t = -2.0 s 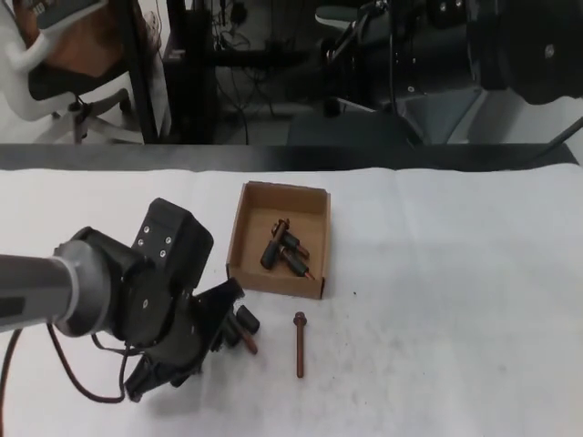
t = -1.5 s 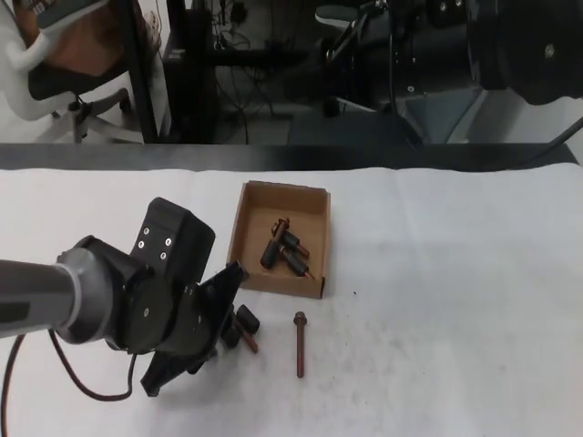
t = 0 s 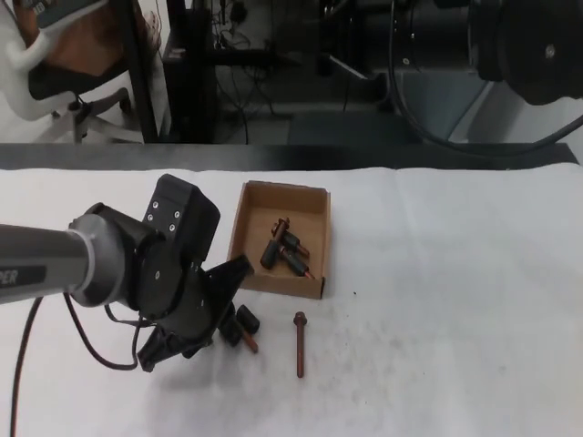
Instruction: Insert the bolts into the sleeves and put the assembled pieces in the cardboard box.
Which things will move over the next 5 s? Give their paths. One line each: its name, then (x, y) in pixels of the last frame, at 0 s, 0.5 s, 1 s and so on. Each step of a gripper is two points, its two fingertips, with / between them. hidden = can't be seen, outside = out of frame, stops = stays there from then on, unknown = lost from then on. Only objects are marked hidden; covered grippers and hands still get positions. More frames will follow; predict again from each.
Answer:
black sleeve: (230, 333) (224, 342) (215, 267) (205, 279) (201, 324) (205, 354) (212, 342) (220, 329) hidden hidden hidden
copper-coloured bolt: (300, 344) (300, 344) (300, 344) (300, 344) (304, 344) (288, 309) (256, 257) hidden hidden hidden hidden
left gripper: (210, 344)/(231, 315) (216, 349)/(230, 334) (210, 268)/(222, 270) (197, 274)/(215, 284) (191, 315)/(212, 329) (195, 345)/(216, 360) (203, 332)/(224, 348) (212, 316)/(232, 333) (213, 306)/(233, 324) (210, 299)/(230, 317) (209, 296)/(229, 314)
right gripper: (275, 47)/(284, 27) (275, 49)/(284, 29) (323, 204)/(338, 178) (312, 295)/(328, 282) (298, 334)/(313, 333) (283, 291)/(293, 284) (242, 226)/(244, 209) (219, 224)/(219, 205) (205, 232)/(204, 212) (191, 236)/(188, 215) (186, 227)/(181, 207)

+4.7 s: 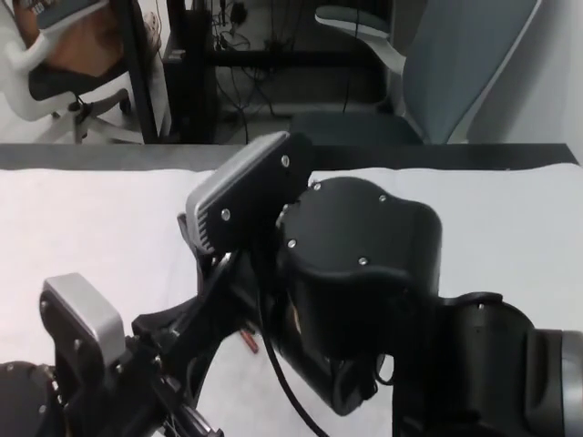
black sleeve: hidden hidden (210, 291) hidden (194, 213) (249, 172) (267, 176) hidden hidden hidden (265, 250)
copper-coloured bolt: hidden hidden (210, 280) hidden (194, 226) (249, 183) (267, 182) hidden hidden hidden (281, 238)
assembled bolt and sleeve: hidden hidden hidden hidden (275, 243) hidden hidden hidden hidden hidden (290, 228)
left gripper: (210, 297)/(230, 315) (207, 292)/(227, 310) (203, 280)/(222, 298) (191, 262)/(211, 280) (187, 197)/(205, 213) (244, 161)/(255, 174) (262, 165)/(271, 179) (259, 132)/(289, 146) (244, 121)/(272, 133) (243, 144)/(269, 154) (241, 203)/(266, 219)
right gripper: (187, 237)/(182, 216) (190, 230)/(184, 209) (194, 237)/(196, 217) (176, 252)/(225, 226) (243, 315)/(275, 277) (244, 330)/(260, 302) (241, 335)/(257, 307) (244, 321)/(264, 305) (249, 317)/(261, 308) (268, 295)/(279, 285) (324, 236)/(333, 222)

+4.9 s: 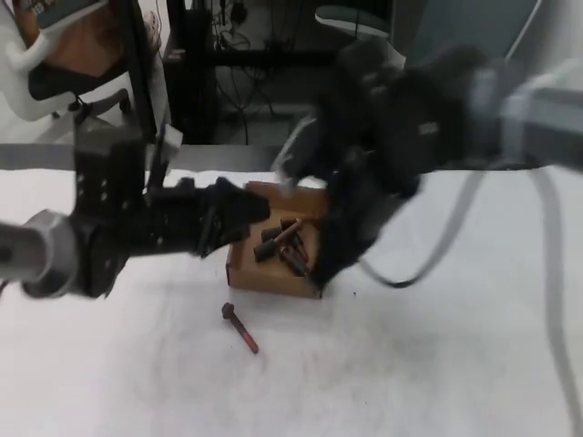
black sleeve: hidden (352, 230) (347, 216) (338, 206) (346, 217) (341, 268) (279, 337) (273, 331) (272, 319) (274, 302) (277, 283)
copper-coloured bolt: (240, 328) (240, 328) (240, 328) (245, 327) (251, 292) (250, 246) (241, 257) (242, 262) (242, 259) (250, 262) (259, 268)
left gripper: (244, 193)/(268, 211) (220, 269)/(253, 270) (216, 313)/(253, 306) (228, 317)/(253, 312) (240, 273)/(254, 274) (238, 210)/(255, 220) (223, 206)/(244, 223) (222, 208)/(244, 225) (222, 204)/(244, 221) (230, 220)/(256, 242) (240, 240)/(272, 269)
right gripper: (321, 235)/(330, 222) (343, 241)/(355, 223) (343, 228)/(357, 209) (334, 220)/(348, 201) (342, 232)/(356, 211) (337, 284)/(351, 261) (274, 357)/(290, 329) (266, 351)/(284, 323) (264, 339)/(282, 310) (266, 322)/(284, 291) (270, 304)/(287, 270)

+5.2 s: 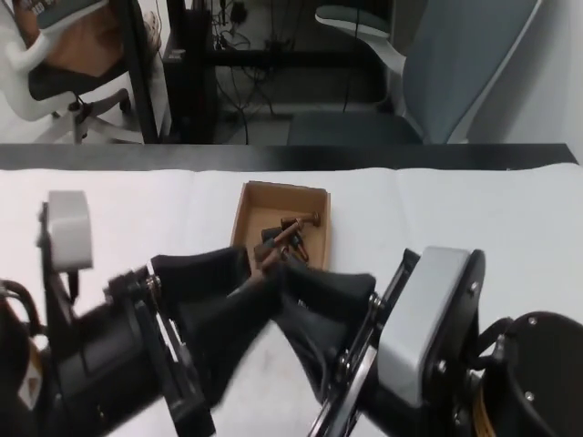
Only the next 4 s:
black sleeve: (278, 276) hidden hidden hidden (293, 270) stops
copper-coloured bolt: (262, 270) hidden hidden hidden (289, 270) stops
left gripper: (244, 249)/(278, 280) (186, 283)/(211, 306) (127, 318)/(145, 332) (85, 353)/(97, 359) (107, 388)/(120, 395) (70, 353)/(82, 356) (59, 345)/(71, 346) (66, 354)/(77, 356) (71, 362)/(82, 364)
right gripper: (271, 297)/(288, 262) (274, 278)/(290, 253) (277, 259)/(292, 244) (278, 238)/(294, 229) (277, 209)/(297, 193) (416, 100)/(430, 82) (487, 145)/(497, 128) (513, 293)/(520, 277) (534, 412)/(539, 397)

